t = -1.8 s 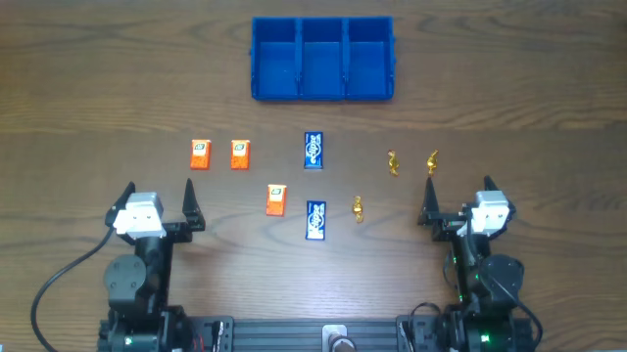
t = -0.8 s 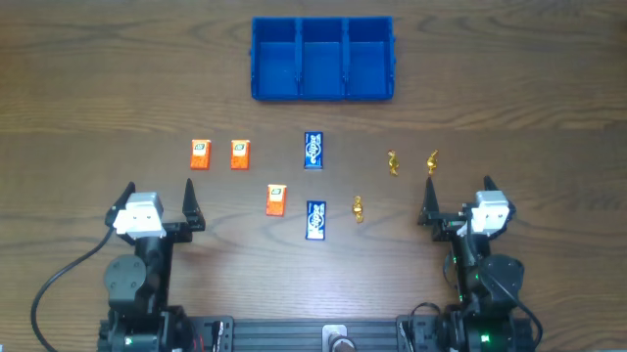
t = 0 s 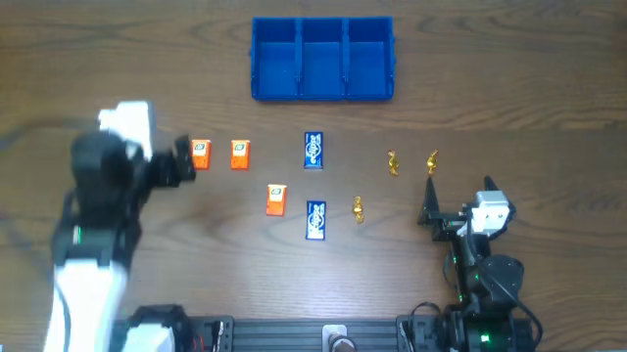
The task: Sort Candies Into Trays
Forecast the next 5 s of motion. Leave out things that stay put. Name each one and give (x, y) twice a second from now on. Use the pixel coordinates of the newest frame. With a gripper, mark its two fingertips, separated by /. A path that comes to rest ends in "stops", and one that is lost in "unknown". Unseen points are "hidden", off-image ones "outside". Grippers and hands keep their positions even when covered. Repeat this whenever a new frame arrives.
orange Tic Tac box: (200, 154) hidden hidden hidden hidden hidden (278, 74) stops
orange Tic Tac box: (240, 154) (240, 154) (240, 154) (240, 154) (240, 154) (240, 154) (240, 154) (241, 157) hidden hidden (265, 78)
robot's left gripper: (139, 126)/(194, 129) (187, 148)/(226, 152) (193, 146)/(218, 150) (199, 136)/(212, 136) (274, 38)/(288, 40) (244, 24)/(290, 27) (224, 137)/(260, 137) (235, 149)/(258, 149) (243, 134)/(257, 134) (275, 40)/(290, 40) (254, 30)/(295, 31)

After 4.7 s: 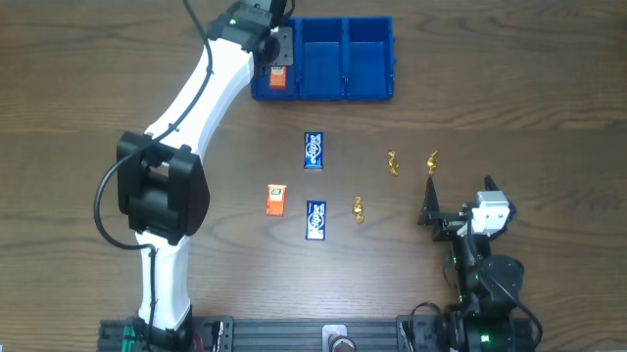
orange Tic Tac box: (276, 199) (276, 199) hidden hidden hidden hidden (286, 80) stops
robot's left gripper: (271, 39)/(288, 40) (257, 114)/(300, 119) (267, 195)/(299, 197) (278, 196)/(292, 197) (254, 13)/(271, 11) (273, 44)/(288, 44) outside (134, 160)/(193, 165) (152, 174)/(205, 180) stops
robot's right gripper: (431, 179)/(484, 177) (431, 179)/(484, 177) (431, 179)/(484, 177) (431, 179)/(484, 177) (431, 179)/(484, 177) (431, 179)/(484, 177) (431, 179)/(484, 177) (431, 179)/(484, 177) (431, 179)/(484, 177) (420, 177)/(470, 171) (303, 177)/(350, 169)

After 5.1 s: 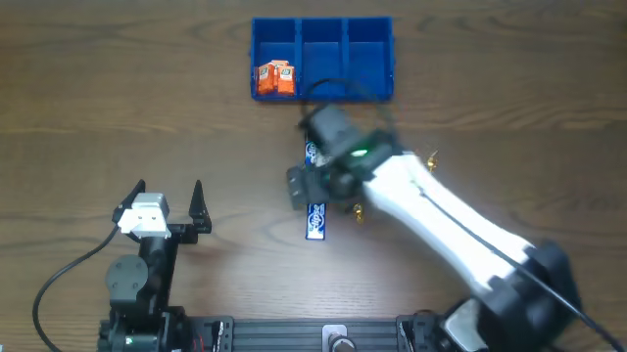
blue Eclipse mint pack: (315, 220) (315, 220) (315, 220) hidden hidden hidden hidden (327, 71) stops
robot's right gripper: (293, 194)/(340, 186) (291, 223)/(336, 223) (303, 221)/(327, 222) (312, 204)/(326, 204) (311, 40)/(325, 39) (302, 56)/(338, 51) (294, 151)/(328, 147) (303, 156)/(326, 155) (308, 154)/(321, 154) (311, 21)/(326, 21) (307, 48)/(342, 46)

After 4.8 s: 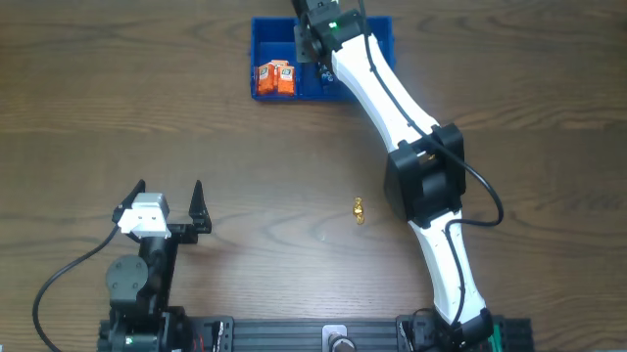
gold-wrapped candy: (359, 210) (359, 210) (359, 210) hidden hidden hidden (359, 88) stops
robot's right gripper: (310, 44)/(332, 43) (330, 89)/(372, 85) (345, 206)/(381, 206) (349, 211)/(366, 211) (352, 159)/(361, 159) (373, 44)/(381, 45) (355, 53)/(385, 52) (382, 160)/(406, 161) (389, 161)/(396, 161) (374, 28)/(383, 29) (360, 50)/(380, 50)

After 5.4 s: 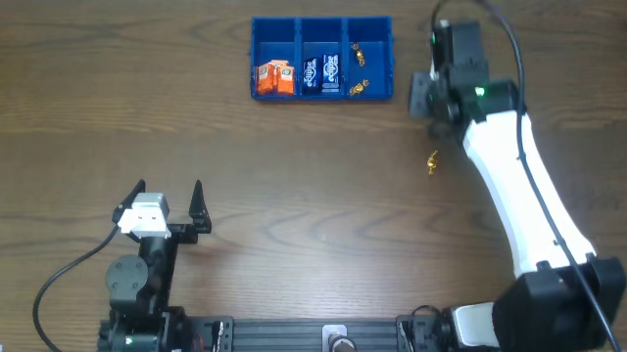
gold-wrapped candy: (432, 162) hidden hidden hidden hidden hidden (355, 81) stops
robot's right gripper: (418, 94)/(443, 96) (425, 160)/(445, 165) (427, 157)/(439, 160) (429, 161)/(437, 163) (400, 20)/(408, 21) (360, 40)/(369, 40) (348, 39)/(393, 37) (450, 112)/(509, 116) (431, 177)/(484, 174) stops

